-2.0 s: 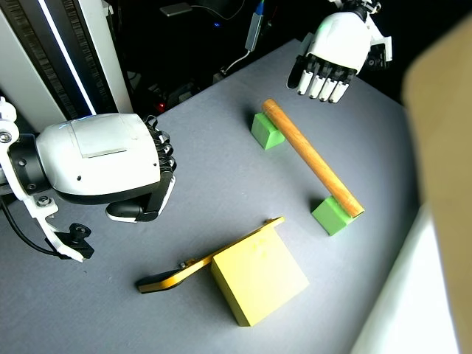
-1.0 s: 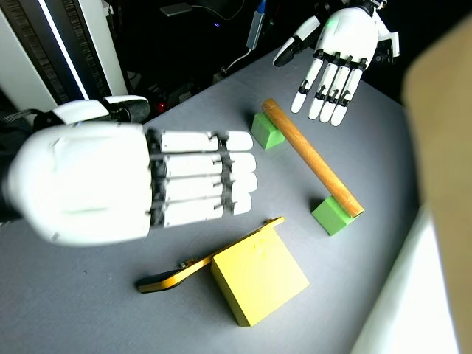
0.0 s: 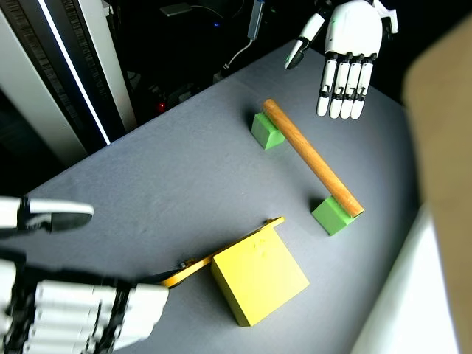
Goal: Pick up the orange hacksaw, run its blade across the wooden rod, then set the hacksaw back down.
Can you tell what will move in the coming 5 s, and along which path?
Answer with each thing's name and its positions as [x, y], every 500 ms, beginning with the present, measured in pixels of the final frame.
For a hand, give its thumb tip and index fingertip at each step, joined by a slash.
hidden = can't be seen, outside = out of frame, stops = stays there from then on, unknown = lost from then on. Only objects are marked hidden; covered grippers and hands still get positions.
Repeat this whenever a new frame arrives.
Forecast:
orange hacksaw with black handle: [207, 259] [207, 259] [207, 259] [207, 259] [207, 259] [207, 259] [208, 259] [209, 258] [209, 258] [208, 257] [181, 231]
left robot hand: [93, 212]/[167, 293] [97, 246]/[162, 342] [96, 247]/[163, 314] [116, 248]/[182, 309] [137, 250]/[202, 304] [151, 248]/[214, 299] [169, 243]/[229, 294] [171, 242]/[231, 294] [172, 245]/[230, 293] [176, 260]/[225, 291] [171, 243]/[187, 244]
right robot hand: [287, 69]/[321, 115] [294, 56]/[336, 98] [281, 53]/[320, 95] [277, 50]/[310, 92] [274, 47]/[301, 89] [265, 33]/[278, 73] [254, 34]/[260, 78] [248, 34]/[250, 82] [247, 42]/[251, 91] [248, 49]/[253, 97] [252, 58]/[266, 105]

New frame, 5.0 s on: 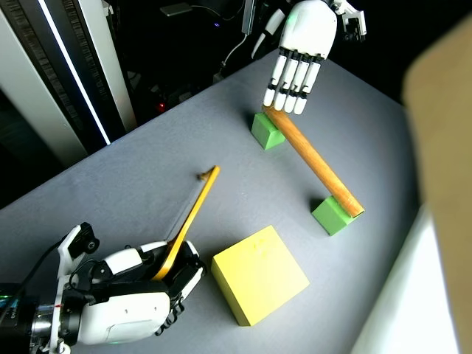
orange hacksaw with black handle: [181, 231] [187, 232] [207, 187] [238, 181] [271, 171] [297, 163] [301, 157] [305, 151] [319, 137] [323, 133] [298, 143]
left robot hand: [171, 243]/[187, 244] [181, 236]/[203, 235] [190, 195]/[213, 195] [211, 192]/[233, 194] [249, 181]/[271, 180] [281, 171]/[303, 167] [287, 164]/[309, 161] [293, 158]/[314, 155] [307, 143]/[328, 141] [312, 139]/[332, 137] [284, 153]/[303, 152]

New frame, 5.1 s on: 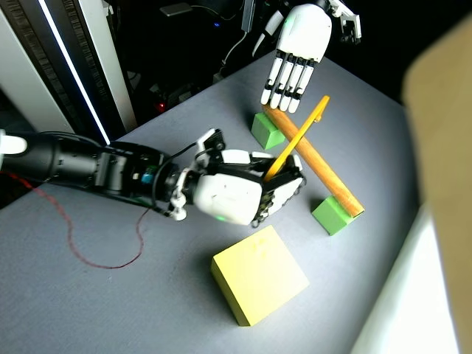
orange hacksaw with black handle: [291, 145] [269, 170] [272, 164] [234, 175] [216, 168] [197, 182] [189, 191] [198, 211] stops
left robot hand: [277, 156]/[296, 156] [250, 184]/[268, 184] [250, 173]/[273, 172] [209, 179]/[230, 183] [195, 172]/[211, 178] [175, 185]/[188, 192] [165, 185]/[178, 208] [165, 164]/[187, 249] [170, 142]/[214, 214] [172, 118]/[221, 135] [190, 152]/[203, 137]
right robot hand: [253, 57]/[263, 104] [252, 57]/[263, 104] [253, 57]/[264, 104] [252, 57]/[263, 104] [253, 57]/[263, 104] [253, 57]/[263, 104] [253, 57]/[263, 104] [252, 56]/[263, 104] [251, 58]/[265, 106] [251, 61]/[265, 99] [251, 63]/[257, 70]

